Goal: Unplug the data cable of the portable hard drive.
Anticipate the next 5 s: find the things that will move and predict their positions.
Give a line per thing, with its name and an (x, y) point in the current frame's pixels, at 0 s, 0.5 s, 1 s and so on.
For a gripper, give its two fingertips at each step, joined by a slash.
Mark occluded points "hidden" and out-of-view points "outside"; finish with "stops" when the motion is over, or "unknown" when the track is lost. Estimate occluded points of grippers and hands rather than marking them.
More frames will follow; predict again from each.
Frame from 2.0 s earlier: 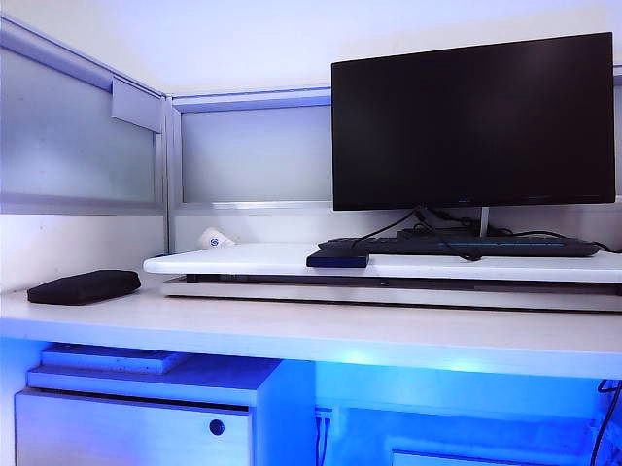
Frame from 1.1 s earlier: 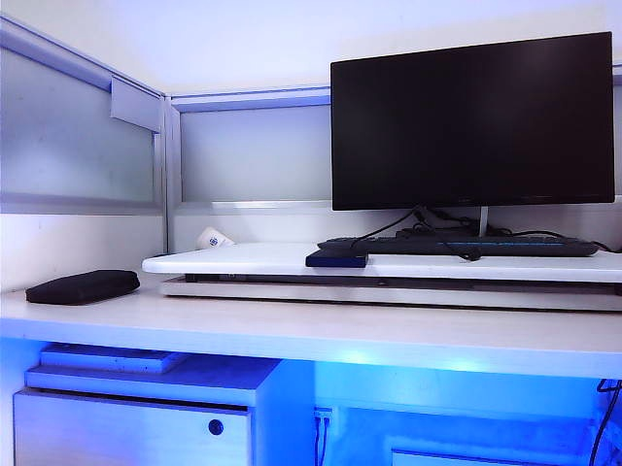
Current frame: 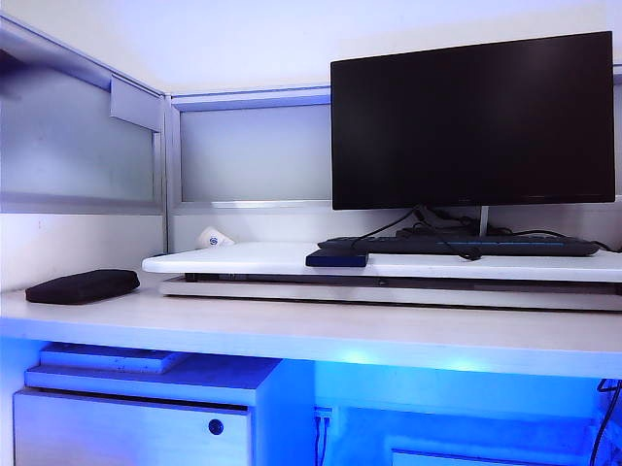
black portable hard drive: (337, 258) (337, 258) (337, 258) (337, 258) (337, 258) (337, 258) (337, 258) (337, 258) (340, 258) (354, 236) (369, 212)
black USB data cable: (416, 231) (416, 231) (416, 231) (416, 231) (416, 231) (416, 231) (416, 231) (416, 231) (420, 231) (443, 223) (468, 214)
robot's left gripper: (94, 63)/outside (229, 193)/(237, 111) (264, 216)/(271, 143) (316, 252)/(320, 182) (323, 280)/(329, 214) (331, 286)/(337, 223) (335, 285)/(342, 223) (329, 279)/(335, 234) (337, 276)/(344, 240) (348, 256)/(349, 247) (373, 235)/(373, 226)
robot's right gripper: outside outside outside (538, 26)/(587, 62) (511, 52)/(560, 86) (502, 61)/(550, 94) (497, 66)/(544, 99) (497, 66)/(544, 99) (497, 66)/(544, 99) (497, 66)/(543, 99) (492, 64)/(537, 98)

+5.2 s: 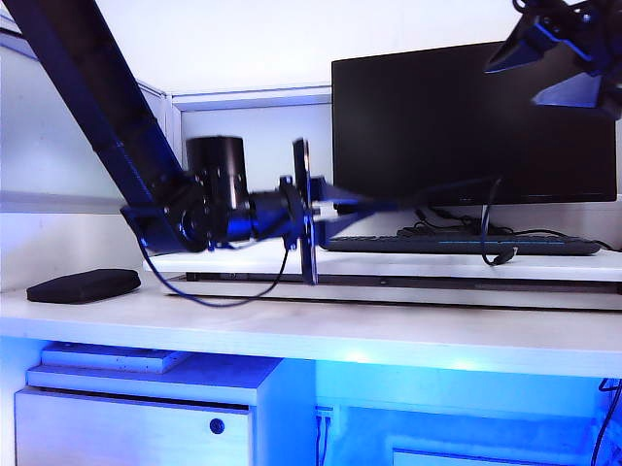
black portable hard drive: (374, 205) (386, 130) (406, 96) (410, 80) (411, 79) (409, 78) (406, 75) (417, 75) (417, 89) (378, 124) (324, 169)
black USB data cable: (476, 212) (488, 180) (529, 153) (524, 143) (520, 139) (514, 131) (510, 126) (528, 124) (546, 128) (562, 162) (587, 214)
robot's left gripper: (376, 210)/(375, 201) (388, 130)/(387, 120) (402, 98)/(401, 86) (408, 83)/(406, 72) (408, 84)/(406, 73) (406, 84)/(404, 73) (406, 81)/(405, 70) (410, 84)/(408, 72) (407, 86)/(405, 74) (340, 148)/(340, 138) (313, 175)/(314, 167)
robot's right gripper: (485, 64)/(529, 99) (465, 51)/(502, 88) (458, 46)/(493, 85) (461, 52)/(482, 78) (468, 55)/(471, 59) (464, 54)/(467, 57) (467, 48)/(470, 51) (499, 55)/(502, 57) (521, 58)/(523, 60) (532, 99)/(535, 101) (530, 147)/(572, 169)

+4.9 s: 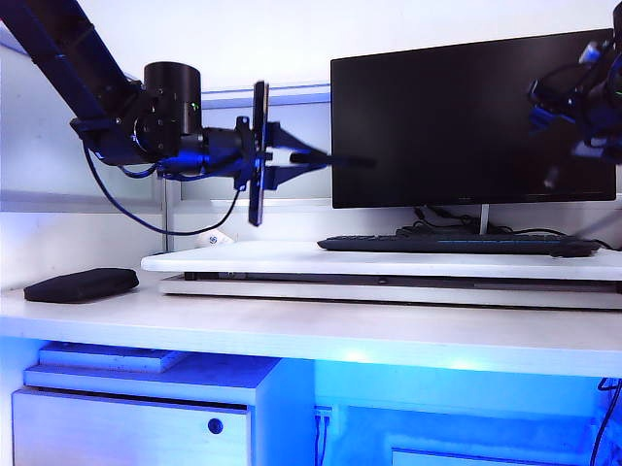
black portable hard drive: (332, 160) (289, 206) (260, 222) (269, 244) (269, 252) stops
black USB data cable: (586, 209) (589, 238) (590, 248) stops
robot's left gripper: (323, 165)/(323, 156) (297, 208)/(299, 200) (263, 224)/(267, 218) (251, 257)/(284, 210) (237, 260)/(262, 211) (203, 249)/(249, 213) (163, 214)/(216, 209) (148, 134)/(204, 130) outside outside outside
robot's right gripper: (529, 134)/(570, 156) (529, 200)/(575, 228) (509, 196)/(559, 234) (505, 201)/(555, 239) (506, 177)/(556, 216) (507, 183)/(560, 220) (523, 172)/(582, 202) (537, 113)/(602, 141) outside outside outside

